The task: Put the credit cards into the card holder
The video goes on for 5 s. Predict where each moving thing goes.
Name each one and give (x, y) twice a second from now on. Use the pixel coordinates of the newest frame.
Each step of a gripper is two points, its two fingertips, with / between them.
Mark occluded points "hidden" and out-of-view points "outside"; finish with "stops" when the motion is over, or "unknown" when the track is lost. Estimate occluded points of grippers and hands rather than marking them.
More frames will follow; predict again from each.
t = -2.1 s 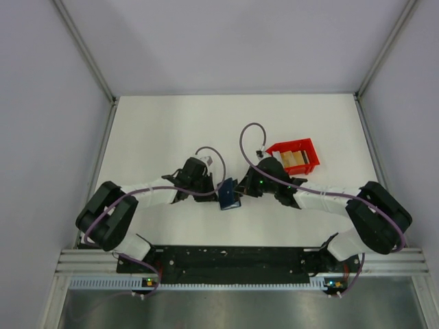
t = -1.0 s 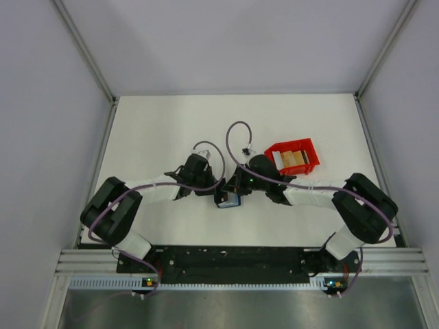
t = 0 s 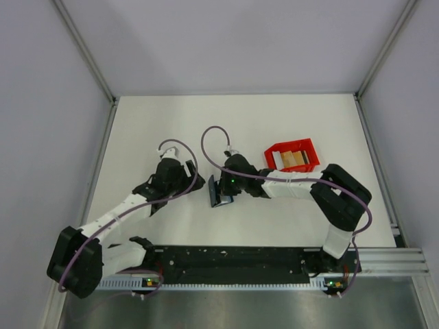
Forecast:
blue card holder: (220, 193) (220, 193) (218, 193) (213, 195) (210, 197) (209, 198) (219, 200) (227, 201) stops
black credit card: (218, 189) (219, 188) (218, 188) (215, 192) (213, 194) (213, 196) (228, 194) (242, 193) stops
robot's left gripper: (187, 186)/(204, 180) (196, 188)/(214, 181) (197, 186)/(215, 180) (196, 187)/(213, 179) (199, 185)/(207, 182) (202, 184)/(202, 184) (211, 185)/(211, 185) (215, 186)/(215, 186) (208, 193)/(208, 193) stops
robot's right gripper: (216, 192)/(216, 192) (215, 191)/(215, 191) (212, 191)/(212, 191) (210, 193)/(210, 193) (208, 195)/(208, 195) (210, 196)/(210, 196) (228, 185)/(228, 185) (245, 189)/(245, 189) (246, 193)/(246, 193) (243, 193)/(243, 193) (244, 188)/(244, 188)

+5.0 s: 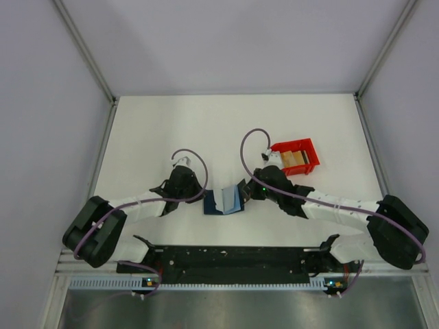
black credit card: (244, 191) (235, 195) (229, 198) (228, 198) (229, 197) (231, 196) (233, 195) (236, 195) (234, 195) (228, 186) (215, 194)
robot's left gripper: (206, 193)/(206, 193) (206, 193)/(206, 193) (206, 193)/(206, 193) (196, 195)/(209, 190) (195, 199)/(209, 193) (202, 200)/(207, 197) (207, 199)/(207, 199) stops
robot's right gripper: (244, 187)/(244, 187) (236, 191)/(236, 191) (229, 196)/(229, 196) (228, 195)/(228, 195) (229, 193)/(229, 193) (231, 192)/(231, 192) (235, 192)/(235, 192) (239, 189)/(239, 189) (234, 193)/(234, 193) (231, 181)/(231, 181) (216, 191)/(216, 191)

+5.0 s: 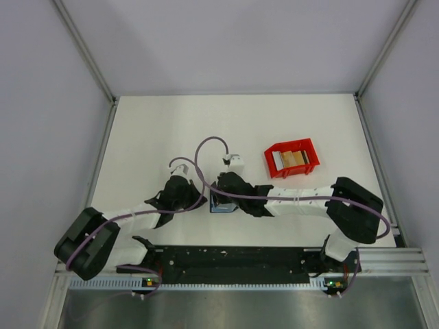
blue card holder: (227, 199) (227, 198) (230, 196) (230, 195) (230, 194) (229, 193) (233, 193) (240, 193) (245, 193) (251, 191) (249, 192)
black credit card: (215, 194) hidden hidden hidden hidden hidden hidden hidden hidden (258, 191) (253, 191)
robot's left gripper: (206, 199)/(206, 199) (204, 200)/(204, 200) (204, 200)/(204, 200) (203, 200)/(203, 200) (199, 199)/(199, 199) (198, 199)/(198, 199) (198, 199)/(198, 199) (197, 199)/(200, 198) (197, 197)/(203, 195) (197, 197)/(209, 194) (221, 188)/(233, 185)
robot's right gripper: (216, 191)/(216, 191) (211, 193)/(211, 193) (218, 191)/(218, 191) (221, 185)/(221, 185) (217, 191)/(217, 191) (220, 192)/(220, 192) (225, 189)/(225, 189) (240, 183)/(240, 183) (249, 181)/(249, 181) (256, 185)/(256, 185) (253, 186)/(253, 186)

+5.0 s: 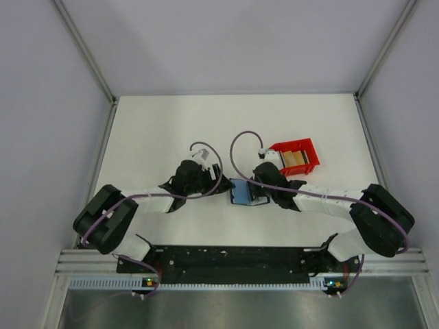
blue card holder: (249, 192) (248, 192) (242, 194) (239, 196) (237, 195) (234, 195) stops
black credit card: (252, 191) (251, 190) (254, 184) (244, 182) (240, 191) (241, 194) (241, 194) (241, 194) (239, 193) (236, 193) (229, 193)
robot's left gripper: (222, 188)/(234, 185) (234, 188)/(234, 188) (227, 190)/(227, 190) (224, 192)/(224, 192) (222, 191)/(222, 191) (218, 195)/(218, 195) (215, 194)/(218, 193) (216, 192)/(216, 192) stops
robot's right gripper: (253, 186)/(253, 186) (252, 186)/(252, 186) (255, 179)/(255, 179) (244, 179)/(244, 179) (241, 187)/(241, 187) (240, 192)/(240, 192) (240, 191)/(240, 191) (240, 191)/(240, 191) (239, 189)/(239, 189) (237, 189)/(237, 189) (230, 191)/(230, 192)

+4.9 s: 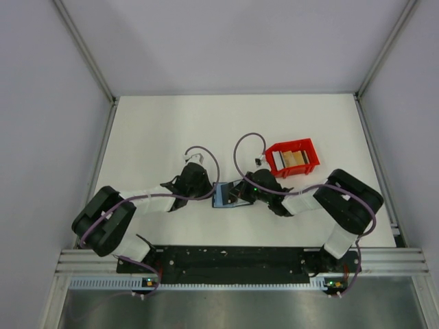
black credit card: (229, 193) (228, 194) (226, 195) (224, 196) (220, 197) stops
robot's left gripper: (215, 191)/(215, 191) (215, 192)/(215, 192) (214, 192)/(214, 192) (213, 193)/(213, 193) (211, 194)/(211, 194) (208, 195)/(208, 195) (207, 197)/(207, 197) (210, 188)/(210, 188) (208, 190)/(208, 190) stops
robot's right gripper: (230, 191)/(230, 191) (230, 192)/(237, 193) (226, 194)/(232, 195) (225, 196)/(231, 196) (220, 197)/(226, 197) (219, 199)/(221, 199) (220, 189)/(226, 189) (265, 144)/(272, 145) (276, 152)/(283, 153) (284, 152)/(292, 154) (286, 155)/(297, 157)

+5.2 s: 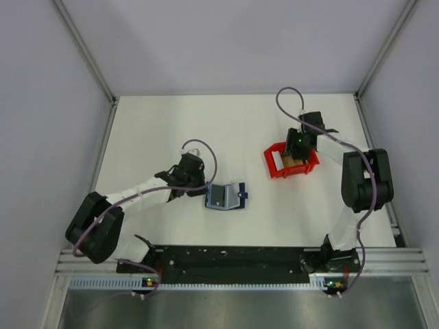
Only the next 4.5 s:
red bin with cards: (292, 158) (286, 160) (281, 162) (281, 162) (281, 162) (279, 161) (272, 164) (263, 170) (258, 173) (256, 175)
robot's right gripper: (283, 156)/(292, 158) (279, 155)/(284, 156) (269, 153)/(273, 155) (267, 157)/(274, 159) (275, 155)/(283, 157) (273, 157)/(279, 159) (270, 160)/(273, 162) (260, 165)/(260, 166) (251, 170)/(252, 171) (248, 173)/(249, 173)

